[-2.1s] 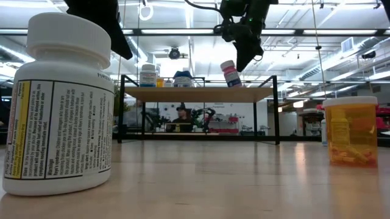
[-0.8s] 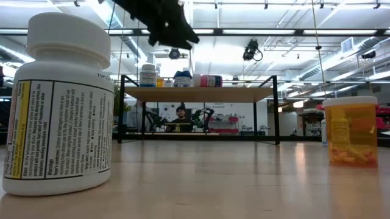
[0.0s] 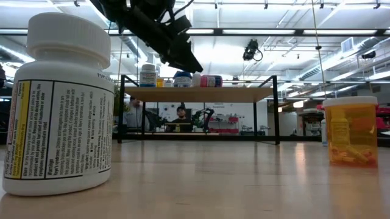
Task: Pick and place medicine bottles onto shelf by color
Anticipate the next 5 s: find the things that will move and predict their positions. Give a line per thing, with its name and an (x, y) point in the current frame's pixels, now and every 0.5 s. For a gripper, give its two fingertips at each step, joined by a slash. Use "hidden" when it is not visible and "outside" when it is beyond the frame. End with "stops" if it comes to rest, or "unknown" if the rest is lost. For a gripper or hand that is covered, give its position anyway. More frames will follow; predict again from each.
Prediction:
pink-labeled medicine bottle: (208, 82) (208, 82) (208, 82) (207, 72) (201, 63) (179, 54) (169, 43) (171, 53) (173, 62) (175, 71) (176, 73)
robot's left gripper: (195, 73)/(202, 71) (195, 85)/(201, 86) (195, 84)/(201, 85) (195, 84)/(200, 84) (191, 65)/(195, 64) (169, 50)/(169, 51) (159, 40)/(157, 42) (167, 51)/(161, 54) (177, 56)/(166, 59) (179, 62)/(166, 64) (181, 65)/(167, 67)

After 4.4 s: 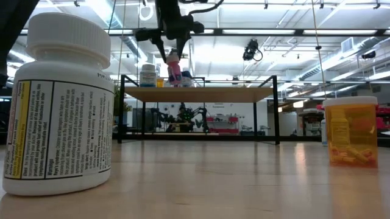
robot's left gripper: (178, 60)/(166, 62) (181, 65)/(168, 66) (183, 65)/(168, 68) (184, 63)/(168, 67) (178, 55)/(165, 61) (168, 37)/(163, 47) (165, 37)/(166, 38) (155, 59)/(155, 59) (187, 64)/(187, 64) (192, 59)/(192, 59) (174, 63)/(174, 63)
robot's right gripper: outside outside outside outside outside outside outside (274, 24)/(275, 28) (278, 51)/(283, 54) (284, 67)/(290, 67) (286, 60)/(293, 57)

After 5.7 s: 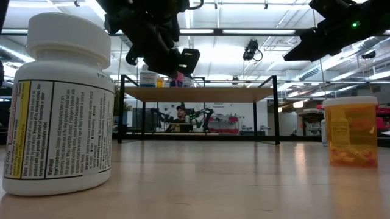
robot's left gripper: (176, 77)/(176, 77) (175, 78)/(175, 78) (178, 79)/(178, 79) (183, 71)/(183, 72) (198, 56)/(198, 56) (206, 47)/(206, 47) (207, 46)/(207, 45) (206, 40)/(206, 39) stops
robot's right gripper: (285, 59)/(292, 56) (285, 59)/(292, 56) (285, 59)/(292, 56) (285, 59)/(292, 56) (281, 70)/(284, 68) (326, 52)/(312, 69) (355, 75)/(324, 93) (369, 102)/(334, 114) (353, 103)/(326, 112) (354, 105)/(327, 113) (358, 106)/(336, 113)

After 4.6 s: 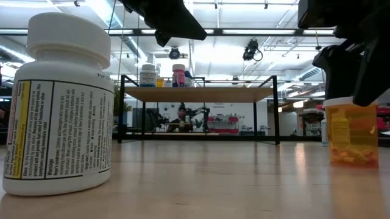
orange pill bottle: (352, 131) (351, 131) (302, 83) (233, 41) (227, 55) (223, 66) (219, 76) (217, 82) stops
robot's left gripper: (205, 38)/(205, 37) (205, 38)/(205, 37) (204, 40)/(204, 39) (194, 50)/(194, 49) (197, 44)/(197, 43) (199, 45)/(199, 44) (196, 47)/(196, 47) stops
robot's right gripper: (355, 106)/(329, 113) (358, 106)/(336, 113) (308, 63)/(295, 69) (235, 29)/(236, 33) (226, 45)/(230, 49) (215, 52)/(220, 55) (206, 68)/(211, 71) (214, 75)/(220, 78) stops

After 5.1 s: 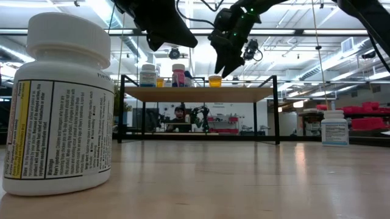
white bottle with light blue label: (335, 128) (335, 128) (335, 128) (335, 128) (335, 128) (335, 128) (335, 128) (335, 128) (335, 128) (329, 117) (294, 66)
robot's right gripper: (215, 72)/(222, 77) (249, 58)/(256, 64) (272, 41)/(281, 46) (315, 76)/(326, 80) (329, 102)/(339, 104) (329, 112)/(339, 112) (332, 118)/(342, 118) (325, 118)/(335, 118) (330, 118)/(338, 119) (335, 115)/(342, 115) (298, 50)/(305, 55)

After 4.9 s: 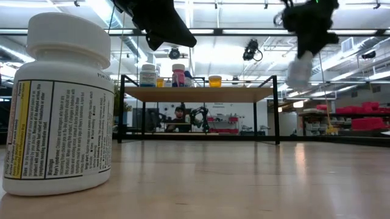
white bottle with light blue label: (300, 70) (272, 51) (258, 60) (244, 69) (233, 76) (233, 75) (233, 75) (232, 76) (225, 76) (223, 76) (221, 76)
robot's left gripper: (194, 45)/(194, 44) (194, 45)/(194, 44) (194, 44)/(194, 44) (196, 40)/(196, 39) (196, 40)/(196, 39) (195, 38)/(195, 36) (193, 40)/(193, 39) stops
robot's right gripper: (300, 60)/(307, 65) (273, 39)/(278, 44) (244, 58)/(250, 61) (234, 65)/(239, 68) (229, 58)/(237, 63) (237, 59)/(244, 62) (251, 72)/(256, 74) (245, 84)/(251, 84) (235, 82)/(241, 83) (234, 81)/(239, 83) (228, 77)/(231, 80)

